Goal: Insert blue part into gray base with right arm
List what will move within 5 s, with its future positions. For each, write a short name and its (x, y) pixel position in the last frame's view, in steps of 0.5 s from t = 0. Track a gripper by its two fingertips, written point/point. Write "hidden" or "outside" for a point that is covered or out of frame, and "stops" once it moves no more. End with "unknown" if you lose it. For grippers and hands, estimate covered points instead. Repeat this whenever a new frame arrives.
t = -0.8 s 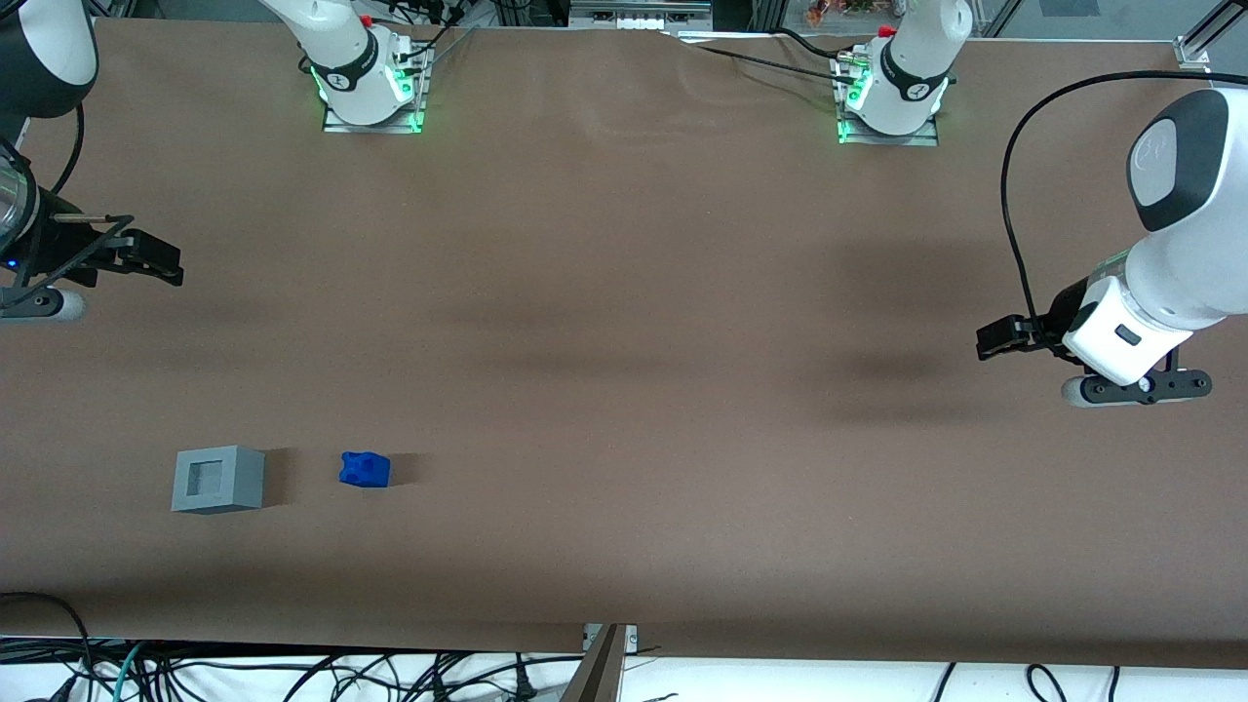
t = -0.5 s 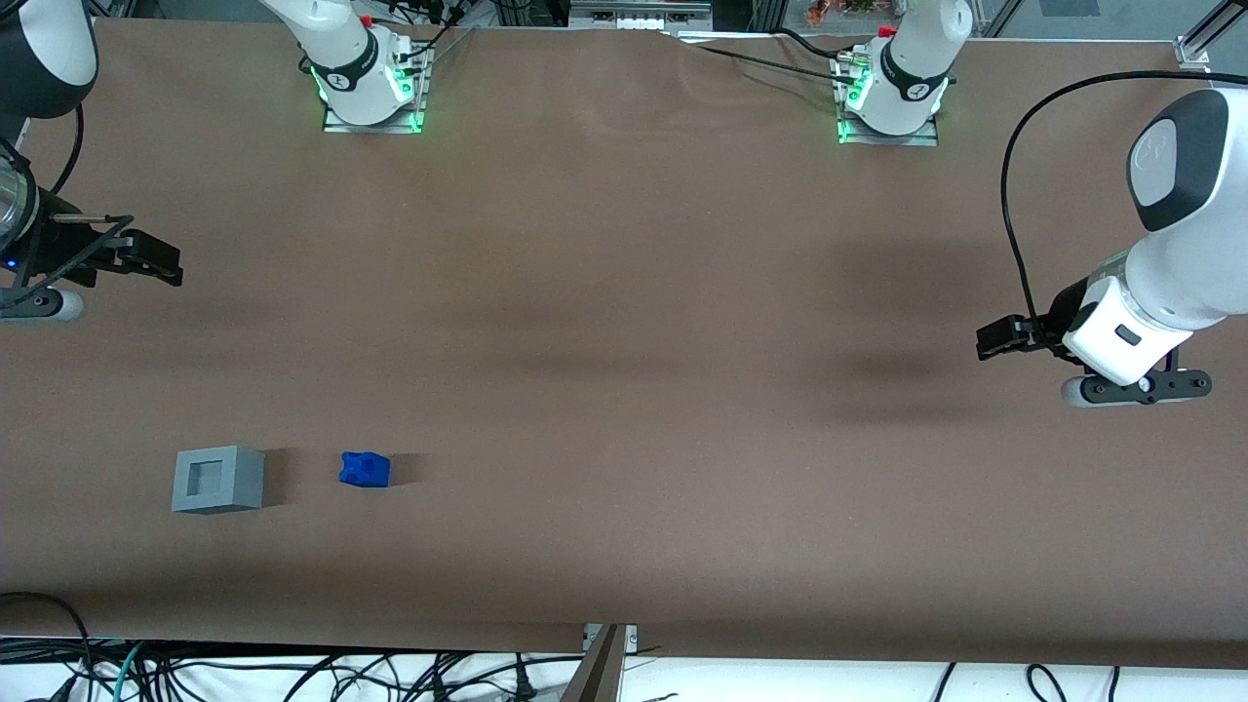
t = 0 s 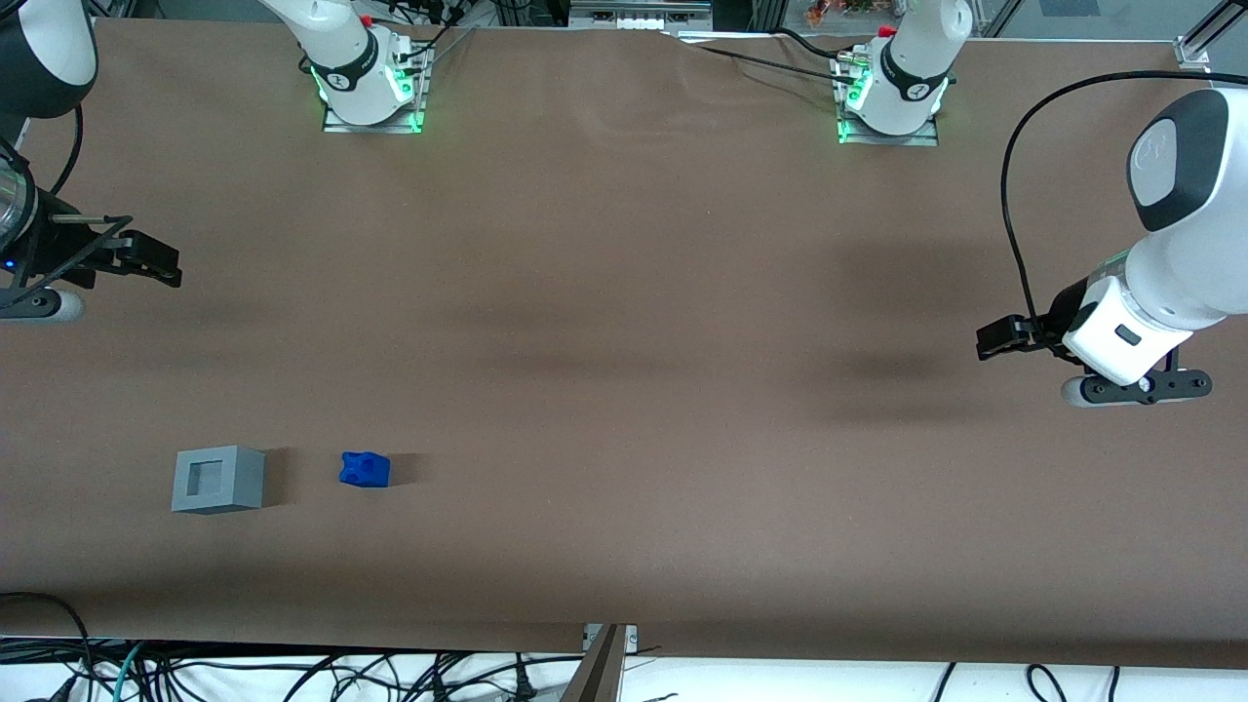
gripper: (96, 283)/(175, 281) (96, 283)/(174, 281) (96, 283)/(174, 281) (96, 284)/(175, 282) (144, 335)/(218, 329) (239, 402)/(306, 392) (301, 455)/(360, 451) (323, 473)/(379, 471) (331, 471)/(385, 470) (330, 469)/(383, 469) (345, 471)/(373, 471)

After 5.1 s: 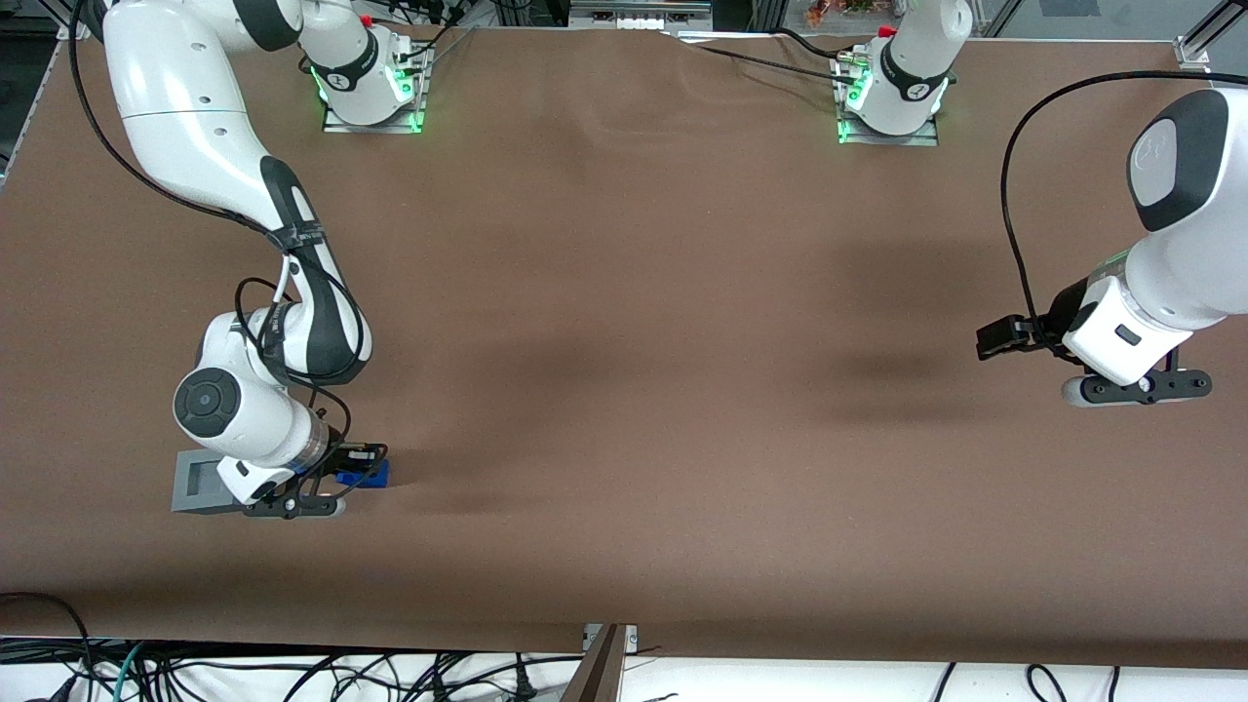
blue part: (363, 470) (307, 476) (236, 475) (185, 474) stops
gripper: (344, 472)/(373, 472) (279, 480)/(311, 476) (184, 477)/(217, 472) (161, 475)/(195, 470) (162, 477)/(195, 473) (165, 477)/(197, 472) (173, 477)/(205, 472) (169, 480)/(209, 474) (149, 467)/(213, 455) (123, 372)/(193, 363) (100, 347)/(177, 336)

